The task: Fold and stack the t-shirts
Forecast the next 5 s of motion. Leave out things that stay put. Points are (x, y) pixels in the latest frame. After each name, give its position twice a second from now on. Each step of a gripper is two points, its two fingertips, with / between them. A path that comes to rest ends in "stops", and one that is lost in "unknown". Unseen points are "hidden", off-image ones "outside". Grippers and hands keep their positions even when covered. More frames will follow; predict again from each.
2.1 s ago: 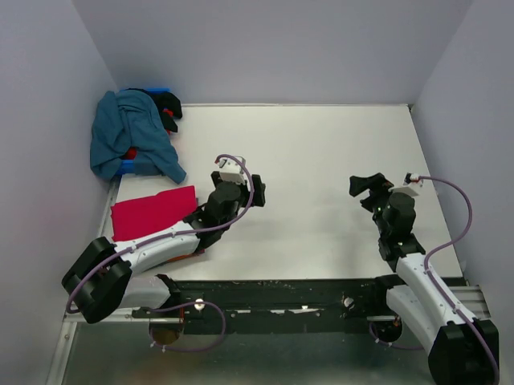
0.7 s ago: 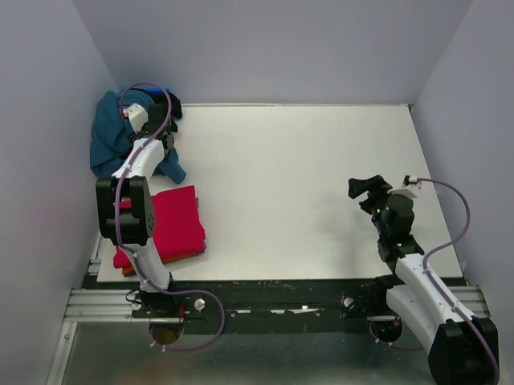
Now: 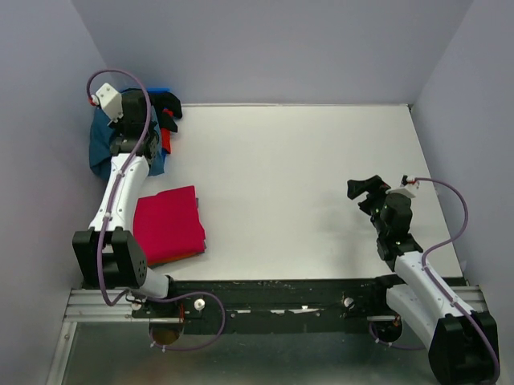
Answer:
teal t-shirt: (124, 135) (149, 108) (307, 124) (300, 189) (299, 202) (299, 202) (299, 200) (300, 191) (304, 194) stops
robot's left gripper: (137, 124)/(137, 124) (166, 41)/(166, 41) (261, 10)/(261, 10) (208, 106)/(234, 95) (215, 159)/(239, 152) (220, 178)/(243, 174) (221, 176)/(243, 172) (228, 174)/(251, 171) (228, 178)/(251, 175) (229, 178)/(252, 176) (233, 179)/(257, 179)
robot's right gripper: (352, 181)/(369, 193) (353, 180)/(369, 192) (354, 178)/(371, 190) (349, 179)/(366, 190) (352, 193)/(365, 205) (354, 221)/(364, 231) (356, 223)/(356, 223) (363, 178)/(363, 178) (354, 206)/(359, 209) (361, 208)/(361, 208) (378, 141)/(378, 141)

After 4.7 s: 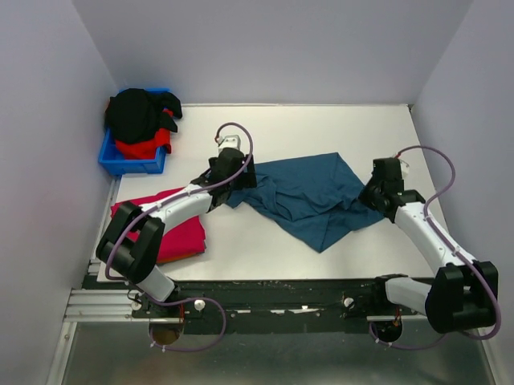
teal t-shirt: (305, 195) (305, 195) (305, 195) (305, 195) (309, 194) (329, 192) (341, 192) (343, 183) (354, 175) (371, 184) (330, 177)
robot's left gripper: (231, 178)/(254, 177) (234, 178)/(257, 178) (236, 181)/(259, 182) (241, 182)/(264, 185) (244, 182)/(266, 186) (252, 182)/(275, 189) (260, 179)/(282, 188) (271, 175)/(271, 175) (245, 126)/(245, 126) (310, 195)/(310, 195) (231, 151)/(231, 151)
robot's right gripper: (362, 198)/(362, 198) (393, 108)/(398, 112) (355, 201)/(368, 208) (350, 204)/(364, 213) (357, 188)/(357, 188) (374, 134)/(374, 134) (371, 128)/(371, 128) (385, 119)/(385, 119) (439, 76)/(439, 76) (448, 103)/(448, 103) (332, 55)/(333, 56)

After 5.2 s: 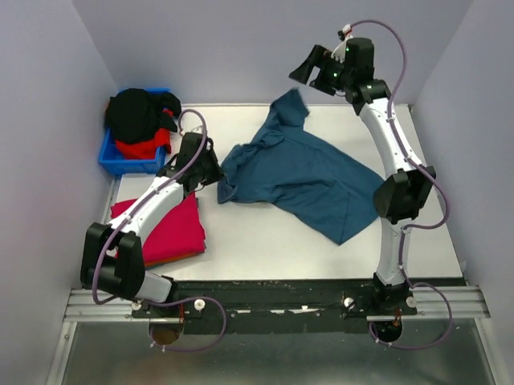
teal t-shirt: (299, 168) (299, 170) (302, 169) (305, 167) (306, 167) (304, 168) (304, 168) (305, 168) (306, 168) (309, 170) (310, 171)
robot's left gripper: (225, 173)/(225, 173) (214, 166)/(214, 166) (214, 174)/(214, 174) (216, 177)/(216, 177) (220, 192)/(226, 188) (204, 191)/(221, 183) (203, 192)/(221, 183) (205, 192)/(222, 183) (213, 194)/(230, 188) (212, 190)/(226, 183) (204, 188)/(215, 182)
robot's right gripper: (293, 77)/(311, 84) (362, 166)/(375, 176) (379, 205)/(388, 217) (390, 185)/(390, 185) (387, 163)/(396, 175) (367, 161)/(377, 168) (367, 164)/(370, 167) (370, 166)/(370, 166) (397, 197)/(397, 197) (406, 221)/(406, 221) (405, 223)/(405, 223)

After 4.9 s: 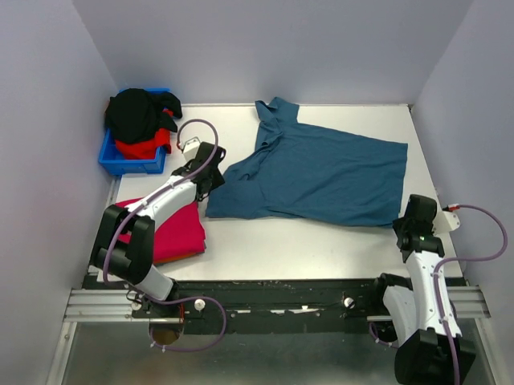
teal t-shirt: (310, 172) (310, 171) (309, 170) (309, 170) (309, 170) (309, 170) (309, 170) (307, 166) (309, 124) (271, 129) (286, 174)
robot's left gripper: (205, 186)/(217, 180) (207, 190)/(218, 185) (211, 187)/(213, 186) (204, 189)/(211, 185) (201, 185)/(208, 181) (206, 185)/(213, 180) (210, 185)/(210, 185) (210, 152)/(210, 152) (195, 61)/(195, 61) (100, 31)/(100, 31) (199, 13)/(199, 13)
robot's right gripper: (403, 226)/(403, 226) (405, 223)/(405, 223) (403, 222)/(403, 222) (402, 223)/(402, 223) (400, 222)/(400, 222) (401, 221)/(401, 221) (399, 220)/(399, 220) (401, 176)/(401, 176) (430, 111)/(430, 111) (484, 122)/(484, 122) (432, 95)/(432, 95)

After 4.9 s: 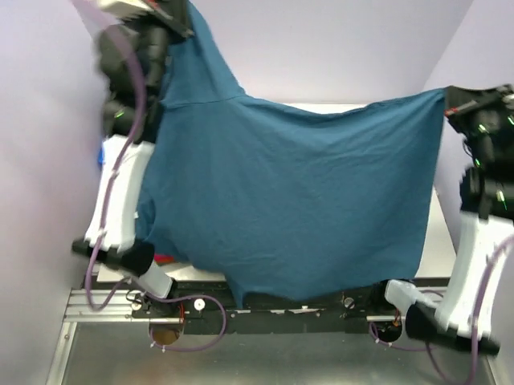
teal t-shirt: (283, 180) (304, 132) (296, 99) (298, 135) (301, 156) (300, 157) (300, 154) stops
robot's left gripper: outside outside (220, 20)/(220, 20) (230, 122)/(230, 122) (229, 170)/(229, 170) (231, 146)/(231, 146) (233, 116)/(233, 116) (233, 110)/(233, 110) (230, 108)/(230, 108) (229, 110)/(229, 110) (234, 112)/(234, 112)
robot's right gripper: (449, 88)/(449, 88) (430, 56)/(430, 56) (419, 93)/(419, 93) (406, 160)/(406, 160) (415, 203)/(415, 203) (408, 200)/(408, 200) (401, 182)/(401, 182) (402, 170)/(402, 170) (400, 166)/(400, 166) (399, 164)/(399, 164) (398, 158)/(399, 160)

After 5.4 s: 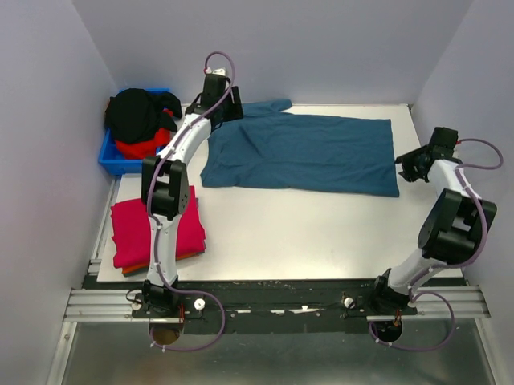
robot's left gripper: (224, 116)/(241, 113) (214, 153)/(227, 145) (214, 163)/(226, 154) (212, 175)/(223, 167) (208, 183)/(217, 173) (210, 188)/(217, 180) (207, 191)/(215, 183) (211, 187)/(213, 185) (204, 175)/(204, 175) (207, 181)/(209, 178) (207, 184)/(214, 176)
robot's right gripper: (397, 164)/(401, 173) (390, 190)/(392, 200) (391, 192)/(391, 196) (397, 193)/(397, 193) (392, 196)/(392, 196) stops

